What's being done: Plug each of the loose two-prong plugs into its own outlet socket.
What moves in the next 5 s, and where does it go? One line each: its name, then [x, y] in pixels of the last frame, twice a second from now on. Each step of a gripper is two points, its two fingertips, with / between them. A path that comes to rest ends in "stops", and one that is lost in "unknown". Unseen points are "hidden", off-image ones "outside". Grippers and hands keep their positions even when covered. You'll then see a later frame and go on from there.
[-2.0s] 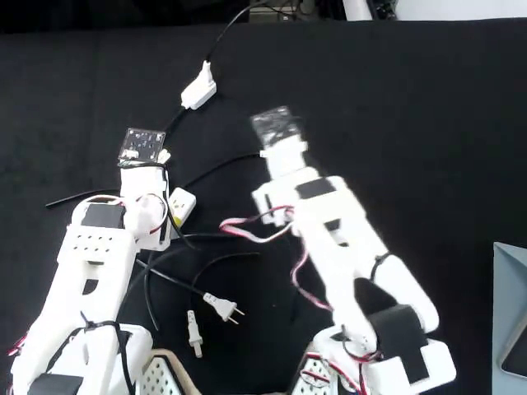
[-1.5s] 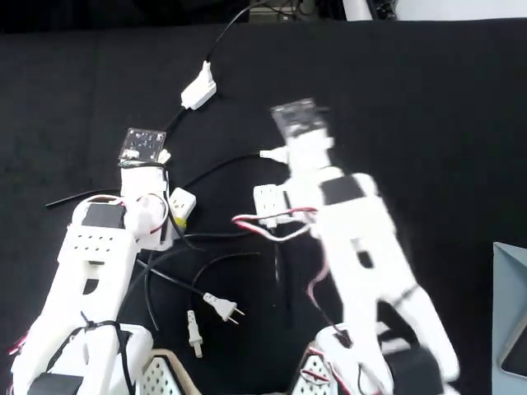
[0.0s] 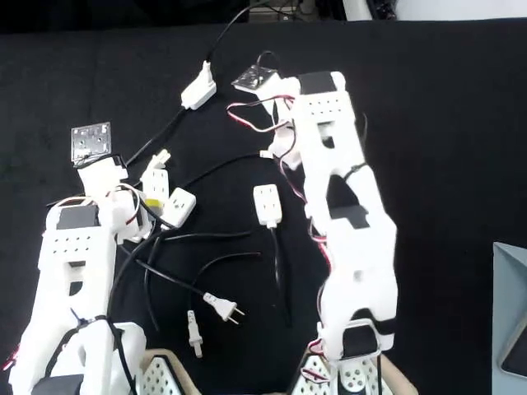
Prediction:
white outlet socket with black cord: [267, 205] [267, 205] [267, 205] [267, 205] [267, 205] [267, 205] [267, 208] [268, 214] stops
white two-prong plug with black cord: [278, 154] [278, 154] [278, 154] [276, 153] [291, 187] [310, 230] [313, 266] [311, 287] [320, 268] [335, 228] [324, 216]
left gripper: [156, 203]/[147, 204] [155, 203]/[147, 204] [152, 203]/[144, 204] [151, 203]/[143, 203] [151, 202]/[143, 203] [151, 202]/[143, 203] [151, 202]/[143, 203] [151, 202]/[143, 203] [159, 199]/[152, 199] [173, 194]/[166, 192] [197, 192]/[190, 189]
right gripper: [281, 165]/[296, 149] [271, 164]/[282, 146] [273, 159]/[278, 149] [271, 155]/[278, 146] [286, 188]/[293, 179] [304, 230]/[313, 222] [306, 263]/[316, 255] [303, 282]/[313, 275] [312, 265]/[323, 259] [329, 228]/[341, 226] [317, 216]/[330, 214]

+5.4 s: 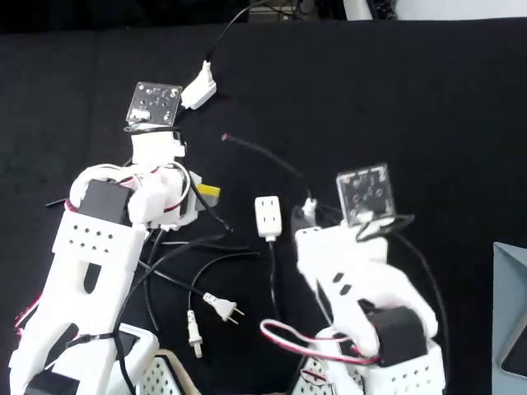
white outlet socket with black cord: [268, 217] [268, 217] [268, 217] [268, 217] [268, 217] [268, 217] [265, 217] [268, 218] [251, 221] [232, 217] [227, 215]
white two-prong plug with black cord: [310, 212] [277, 235] [273, 236] [288, 229] [326, 205] [333, 210] [349, 211] stops
white two-prong plug with curved black cord: [194, 332] [194, 332] [194, 332] [194, 332] [194, 332] [194, 332] [194, 332] [194, 332] [191, 333] [174, 332] [163, 332]
left gripper: [218, 191]/[212, 187] [249, 189]/[243, 184] [276, 209]/[270, 203] [273, 212]/[266, 207] [250, 189]/[244, 185] [275, 181]/[268, 181] [286, 193]/[255, 191] [294, 213]/[258, 207] [276, 214]/[249, 206] [250, 216]/[228, 206] [234, 198]/[214, 188]
right gripper: [301, 211]/[316, 208] [267, 235]/[282, 228] [263, 239]/[280, 230] [279, 230]/[295, 223] [317, 203]/[333, 202] [324, 209]/[340, 207] [340, 209]/[357, 207] stops

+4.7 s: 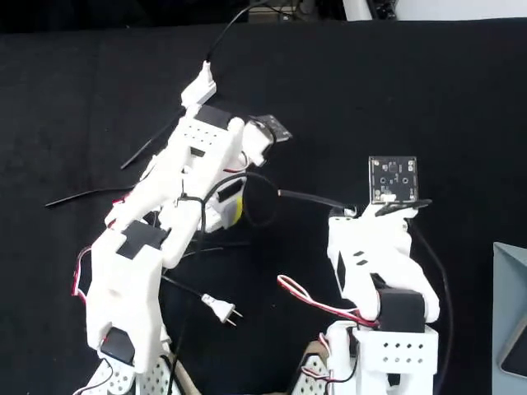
white two-prong plug with black cord: [349, 213] [348, 213] [327, 211] [281, 207] [256, 202] [236, 198] [236, 198] [236, 200] [233, 203] [235, 204] [239, 204]
left gripper: [237, 217]/[217, 206] [232, 186]/[212, 177] [188, 163]/[168, 162] [132, 177]/[117, 180] [108, 186]/[98, 189] [93, 193]/[86, 196] stops
right gripper: [340, 211]/[357, 210] [339, 212]/[356, 210] [319, 212]/[334, 207] [274, 210]/[289, 202] [248, 206]/[263, 198] [230, 203]/[244, 194] [229, 203]/[243, 194] [230, 205]/[244, 196] [226, 208]/[240, 199] [229, 209]/[243, 199] [232, 209]/[246, 199]

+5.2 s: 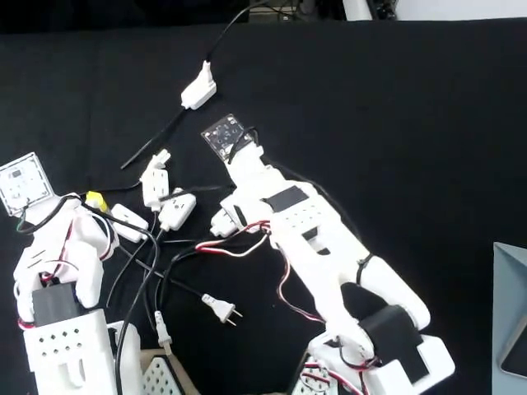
white two-prong plug with black cord: [240, 204] [236, 197] [234, 193] [223, 203] [220, 211] [219, 218] [229, 215] [241, 207] [246, 201] stops
left gripper: [93, 193]/[86, 196] [93, 193]/[86, 196] [98, 187]/[87, 192] [119, 174]/[92, 188] [167, 182]/[138, 192] [200, 191]/[170, 196] [172, 184]/[143, 190] [130, 174]/[101, 185] [110, 174]/[82, 189] stops
right gripper: [234, 209]/[248, 199] [230, 202]/[244, 192] [228, 198]/[242, 188] [217, 207]/[230, 197] [213, 215]/[226, 205] [212, 223]/[225, 212] [222, 219]/[236, 209] [234, 211]/[248, 201] [239, 205]/[253, 196] stops

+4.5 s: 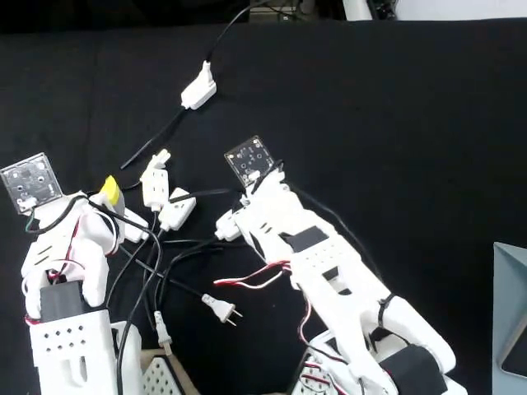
white outlet socket with black cord: [235, 223] [234, 223] [234, 222] [237, 209] [254, 150] [261, 130] [264, 122] stops
white two-prong plug with black cord: [246, 204] [246, 205] [246, 206] [249, 193] [267, 134] [272, 114] [273, 106] stops
left gripper: [110, 176]/[84, 191] [110, 176]/[84, 191] [110, 176]/[84, 191] [110, 176]/[84, 191] [110, 177]/[84, 191] [106, 180]/[86, 193] [100, 182]/[87, 192] [89, 182]/[80, 191] [83, 182]/[76, 191] stops
right gripper: [239, 208]/[253, 199] [239, 209]/[253, 200] [239, 210]/[253, 201] [243, 197]/[257, 188] [259, 137]/[275, 130] [263, 116]/[280, 111] [253, 115]/[278, 107] [227, 197]/[250, 183] [210, 284]/[227, 265] [207, 311]/[222, 291] [207, 314]/[221, 296]

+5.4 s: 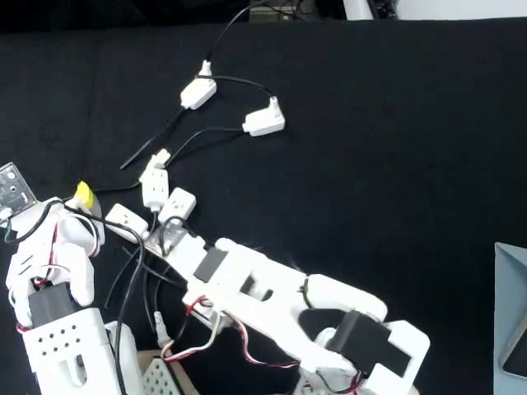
white two-prong plug with black cord: [220, 309] [251, 281] [283, 253] [300, 238] [300, 238] [296, 238] [294, 238] [293, 239] [289, 235] stops
right gripper: [210, 311]/[218, 300] [242, 282]/[252, 272] [275, 253]/[286, 244] [293, 239]/[311, 230] [294, 238]/[313, 230] [286, 242]/[307, 233] [284, 241]/[304, 231] [279, 238]/[299, 228] [268, 247]/[288, 235] [273, 246]/[291, 235] [280, 242]/[297, 232]

